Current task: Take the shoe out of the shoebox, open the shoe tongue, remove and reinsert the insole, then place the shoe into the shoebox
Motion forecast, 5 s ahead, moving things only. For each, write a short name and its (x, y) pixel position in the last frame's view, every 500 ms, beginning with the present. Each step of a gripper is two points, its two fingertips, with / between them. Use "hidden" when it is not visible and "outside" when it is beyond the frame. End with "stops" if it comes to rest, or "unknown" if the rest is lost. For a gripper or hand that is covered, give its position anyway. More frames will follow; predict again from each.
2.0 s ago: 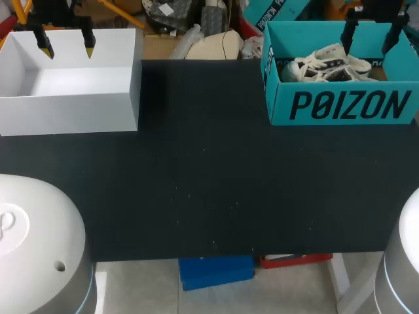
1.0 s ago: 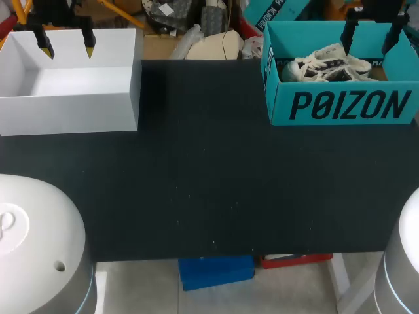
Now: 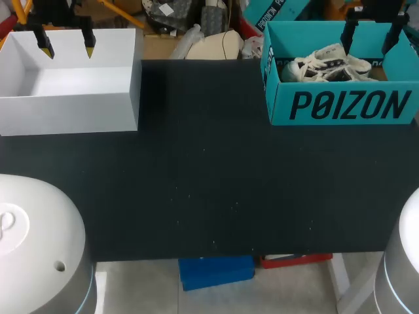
black and white canvas sneaker: (334, 85) (334, 85) (334, 85) (334, 85) (334, 85) (334, 85) (334, 85) (334, 85) (334, 85) (334, 85) (335, 74)
robot's right gripper: (347, 54)/(380, 53) (348, 58)/(376, 49) (353, 63)/(368, 46) (357, 66)/(358, 47) (353, 65)/(353, 60) (350, 67)/(349, 61) (346, 62)/(345, 57) (343, 71)/(342, 68) (341, 79)/(340, 76) (338, 86)/(337, 84) (347, 71)/(346, 70)

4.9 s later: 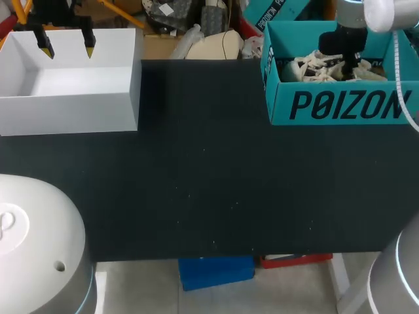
black and white canvas sneaker: (337, 81) (330, 54) (305, 34) (243, 77) (195, 122) (178, 156) (189, 164) (197, 170) stops
robot's right gripper: (342, 79)/(342, 79) (351, 43)/(351, 42) (309, 17)/(309, 17) (244, 46)/(244, 45) (194, 110)/(194, 109) (182, 150)/(182, 150) (196, 156)/(196, 156) (201, 157)/(201, 153) (192, 150)/(191, 124) (210, 151)/(209, 119) (215, 152)/(214, 120)

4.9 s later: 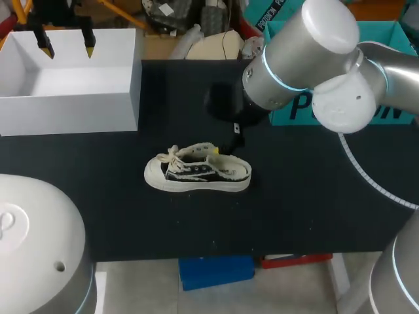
robot's left gripper: (54, 56)/(88, 56) (54, 56)/(88, 56) (54, 56)/(88, 56) (53, 56)/(88, 56) (54, 56)/(88, 56) (54, 56)/(88, 56) (54, 56)/(88, 56) (54, 56)/(88, 56) (54, 56)/(88, 56) (54, 56)/(87, 56) (62, 56)/(97, 57)
robot's right gripper: (214, 152)/(213, 120) (215, 152)/(214, 120) (214, 152)/(213, 120) (226, 169)/(224, 138) (241, 176)/(242, 148) (241, 186)/(244, 159) (236, 187)/(239, 161) (232, 186)/(235, 160) (228, 187)/(232, 162) (228, 184)/(230, 162) (228, 183)/(230, 161)

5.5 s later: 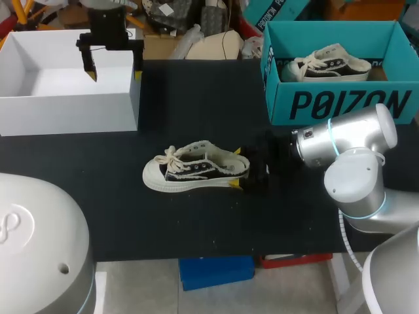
robot's left gripper: (97, 78)/(132, 78) (100, 78)/(137, 77) (138, 107)/(175, 108) (162, 133)/(197, 139) (182, 147)/(214, 157) (182, 151)/(212, 163) (175, 153)/(203, 165) (185, 158)/(196, 163) (193, 154)/(193, 154) (169, 146)/(170, 147) (144, 145)/(161, 152)

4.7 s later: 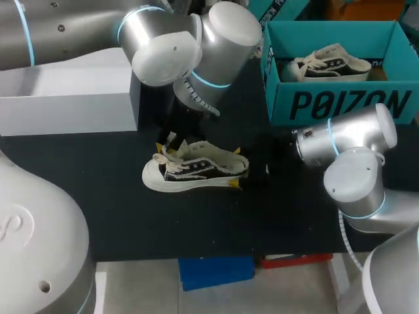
robot's left gripper: (161, 149)/(164, 151) (133, 143)/(160, 153) (116, 147)/(148, 158) (120, 146)/(151, 158) (144, 129)/(156, 136) (169, 130)/(169, 130) (169, 130)/(169, 130) (183, 134)/(183, 134) (190, 139)/(190, 139) (192, 140)/(192, 140) (201, 145)/(201, 145)

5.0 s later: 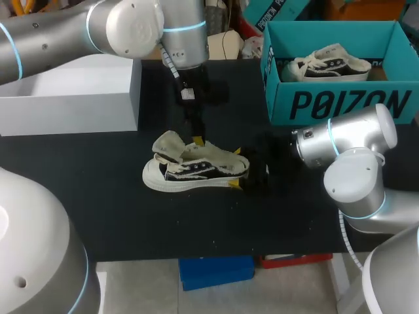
robot's left gripper: (201, 145)/(201, 145) (209, 156)/(209, 156) (209, 161)/(209, 161) (205, 160)/(205, 160) (209, 174)/(209, 174) (213, 181)/(213, 181) (213, 183)/(213, 183) (211, 181)/(211, 185) (205, 179)/(205, 187) stops

